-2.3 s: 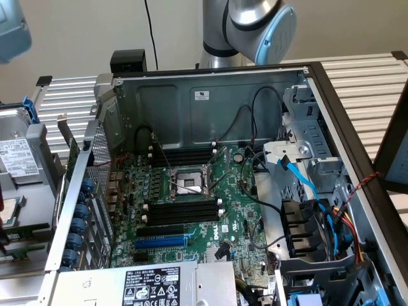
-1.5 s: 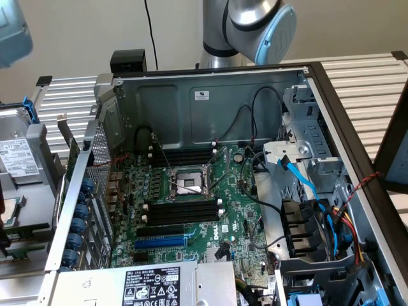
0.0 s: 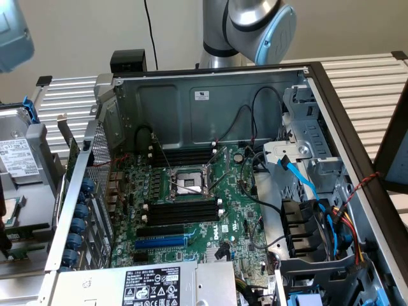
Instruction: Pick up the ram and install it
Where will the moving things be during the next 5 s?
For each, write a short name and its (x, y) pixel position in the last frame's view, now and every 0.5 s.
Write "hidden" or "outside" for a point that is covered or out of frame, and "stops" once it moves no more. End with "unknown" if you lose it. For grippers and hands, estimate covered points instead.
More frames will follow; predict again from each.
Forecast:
green RAM stick: (9, 255) (9, 255) (9, 255) (9, 255) (9, 255) (9, 255) (9, 255) (9, 255) (9, 251) (10, 244) (11, 238)

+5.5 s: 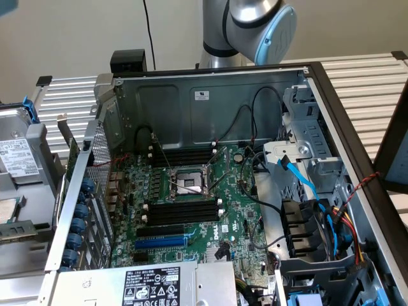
green RAM stick: (11, 231) (11, 229) (11, 228) (11, 229) (12, 231) (12, 233) (13, 236) (14, 238) (14, 240) stops

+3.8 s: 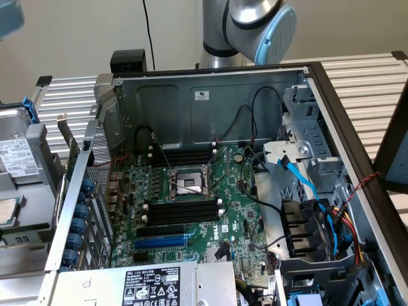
green RAM stick: (14, 239) (14, 240) (15, 241) (15, 241) (14, 242) (11, 248) (9, 252) stops

